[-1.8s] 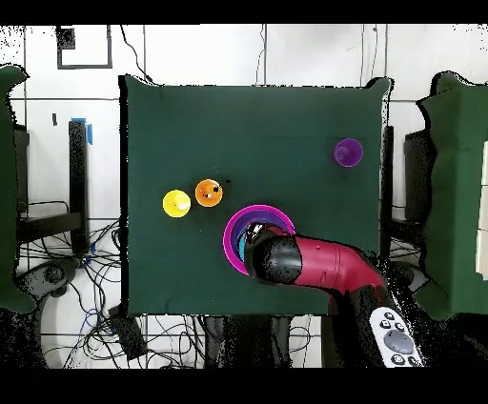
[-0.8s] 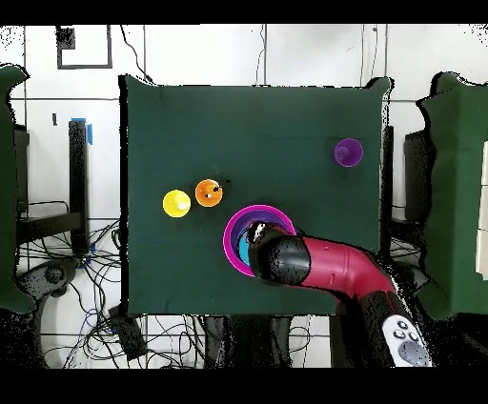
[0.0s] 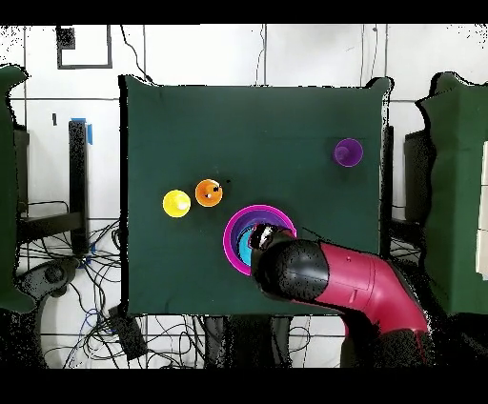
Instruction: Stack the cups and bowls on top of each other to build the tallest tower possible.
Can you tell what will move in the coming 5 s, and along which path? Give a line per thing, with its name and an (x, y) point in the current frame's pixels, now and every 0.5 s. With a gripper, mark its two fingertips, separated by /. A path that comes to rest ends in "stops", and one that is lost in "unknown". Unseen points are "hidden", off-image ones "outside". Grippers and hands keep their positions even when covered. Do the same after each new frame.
gripper: (271, 230)/(287, 237) (267, 222)/(283, 228) (270, 216)/(285, 221) (275, 190)/(290, 194) (279, 169)/(294, 173) (276, 152)/(290, 156) (270, 153)/(284, 156) (289, 159)/(303, 164) (304, 167)/(318, 172) stops

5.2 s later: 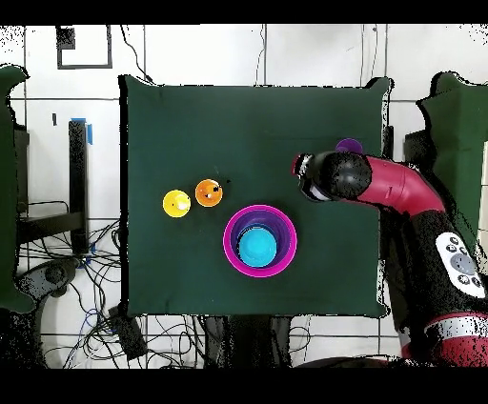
gripper: (303, 165)/(316, 170) (302, 164)/(316, 170) (304, 152)/(319, 157) (308, 144)/(323, 149) (308, 145)/(322, 151) (320, 146)/(335, 152) (335, 154)/(349, 160) (325, 163)/(338, 169) (313, 163)/(326, 169) (311, 162)/(324, 167) (313, 159)/(326, 165)

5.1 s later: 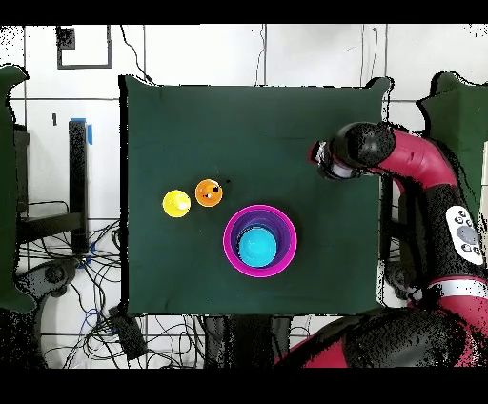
gripper: (314, 159)/(327, 164) (327, 153)/(341, 158) (341, 136)/(356, 141) (342, 119)/(356, 125) (337, 121)/(351, 126) (332, 127)/(346, 131) (331, 129)/(345, 134) (330, 128)/(344, 133) (329, 130)/(343, 135) stops

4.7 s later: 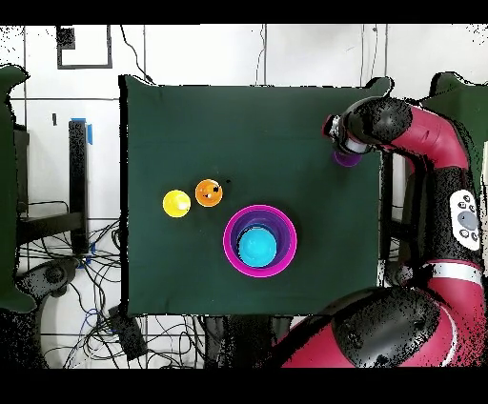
gripper: (328, 132)/(342, 137) (328, 132)/(342, 137) (327, 133)/(341, 138) (330, 131)/(344, 135) (336, 127)/(351, 132) (336, 138)/(350, 142) (337, 151)/(351, 156) (336, 152)/(350, 156) (336, 152)/(350, 156) (336, 150)/(350, 155) (338, 145)/(352, 150)

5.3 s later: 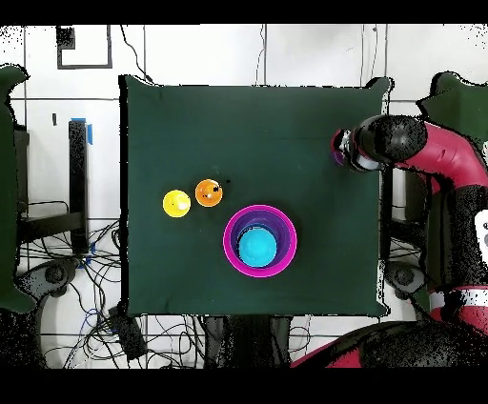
gripper: (338, 145)/(352, 149) (337, 146)/(351, 150) (329, 149)/(343, 153) (324, 150)/(337, 154) (322, 153)/(335, 157) (324, 156)/(336, 160) (325, 156)/(333, 159) (337, 149)/(337, 149) (335, 151)/(335, 151) (333, 153)/(333, 153) (329, 153)/(329, 153)

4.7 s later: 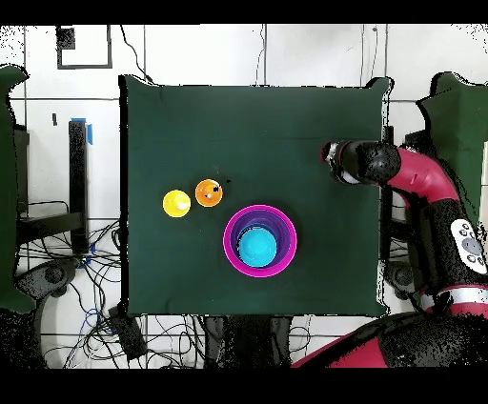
gripper: (332, 153)/(332, 153) (329, 153)/(329, 153) (337, 150)/(337, 150) (341, 149)/(341, 149) (329, 154)/(329, 154) (313, 154)/(313, 154) (307, 157)/(307, 157) (303, 160)/(303, 160) (291, 158)/(291, 158) (277, 162)/(277, 162) (273, 169)/(273, 169)

